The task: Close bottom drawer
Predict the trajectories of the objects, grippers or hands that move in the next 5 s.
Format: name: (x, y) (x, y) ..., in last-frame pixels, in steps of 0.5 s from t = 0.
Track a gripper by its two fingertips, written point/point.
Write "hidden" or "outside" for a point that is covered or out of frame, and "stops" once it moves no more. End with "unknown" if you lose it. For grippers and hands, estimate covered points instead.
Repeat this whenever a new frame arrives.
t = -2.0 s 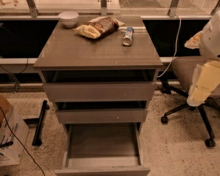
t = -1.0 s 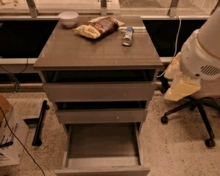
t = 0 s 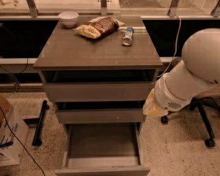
white gripper with yellow fingers: (144, 109)/(145, 113) (142, 115)/(143, 119) (141, 117)/(142, 121) (140, 124)/(141, 128) (142, 130)/(143, 136) (144, 136)/(145, 143) (144, 142)/(146, 147) (143, 151)/(144, 155) (141, 156)/(142, 160) (139, 160)/(140, 164) (138, 165)/(139, 168)

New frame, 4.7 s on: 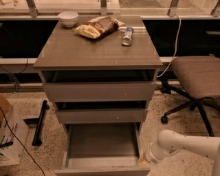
grey wooden drawer: (103, 151) (103, 151) (103, 151) (103, 151) (103, 150) (103, 147) (102, 141) (102, 140) (102, 140) (102, 137) (102, 135)
white gripper with yellow fingers: (138, 162)/(139, 165) (138, 167)/(139, 170) (137, 172)/(138, 175) (135, 174)/(136, 175) (133, 173)/(134, 175) (130, 171)/(131, 174) (126, 164)/(128, 167) (126, 163)/(127, 167) (124, 158)/(125, 161) (123, 153)/(124, 156) (121, 149)/(122, 152)

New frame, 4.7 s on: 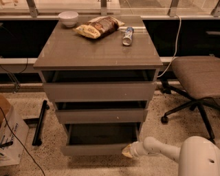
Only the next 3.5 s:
grey wooden drawer: (102, 136) (102, 134) (102, 132) (102, 130) (102, 128) stops
white gripper with yellow fingers: (122, 151)/(123, 154) (121, 148)/(122, 151) (119, 145)/(120, 148) (118, 142)/(119, 144) (117, 138)/(118, 141) (116, 138)/(117, 141) (116, 138)/(115, 144) (117, 137)/(114, 147)

